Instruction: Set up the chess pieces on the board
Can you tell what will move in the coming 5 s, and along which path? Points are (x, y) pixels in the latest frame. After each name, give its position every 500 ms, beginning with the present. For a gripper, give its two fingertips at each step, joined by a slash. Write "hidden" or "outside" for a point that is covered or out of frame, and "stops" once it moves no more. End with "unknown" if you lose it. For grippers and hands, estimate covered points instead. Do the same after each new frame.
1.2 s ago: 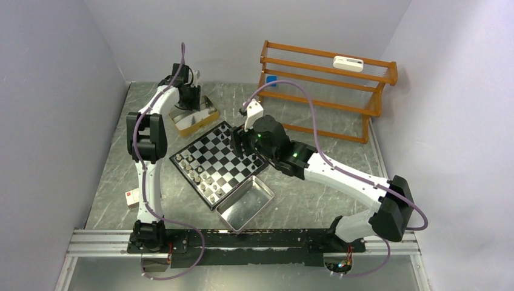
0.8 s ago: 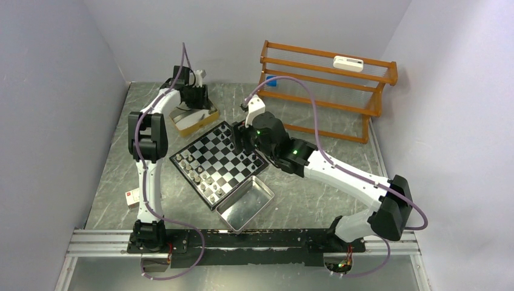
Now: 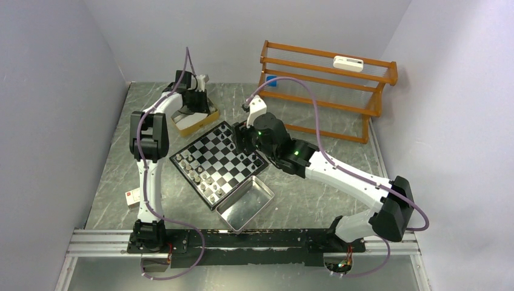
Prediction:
robot's left gripper: (211, 113)/(211, 113) (208, 106)/(208, 106) (208, 108)/(213, 108) (213, 112)/(216, 112) (214, 110)/(214, 110) (210, 104)/(210, 104) (207, 111)/(207, 111) (219, 146)/(219, 146) (224, 154)/(224, 154) (226, 158)/(226, 158) (226, 161)/(226, 161)
robot's right gripper: (232, 137)/(248, 129) (235, 138)/(250, 131) (235, 138)/(251, 130) (235, 138)/(251, 130) (235, 139)/(250, 131) (235, 139)/(251, 132) (238, 154)/(251, 143) (237, 161)/(243, 147) (231, 167)/(233, 152) (228, 165)/(227, 152) (226, 161)/(226, 157)

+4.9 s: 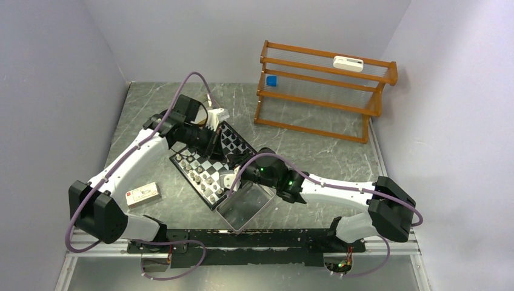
robot's left gripper: (226, 160)/(226, 160) (225, 151)/(228, 153) (225, 149)/(227, 150) (221, 147)/(221, 148) (207, 168)/(207, 168) (206, 185)/(206, 185) (208, 188)/(209, 188) (208, 192)/(208, 192) (208, 191)/(208, 191) (207, 191)/(210, 192) (205, 182)/(215, 185)
robot's right gripper: (226, 161)/(226, 157) (225, 158)/(226, 154) (224, 152)/(226, 148) (224, 160)/(232, 145) (250, 174)/(266, 151) (261, 178)/(278, 157) (268, 178)/(286, 158) (269, 179)/(287, 159) (266, 183)/(282, 161) (266, 183)/(282, 161) (264, 178)/(283, 161)

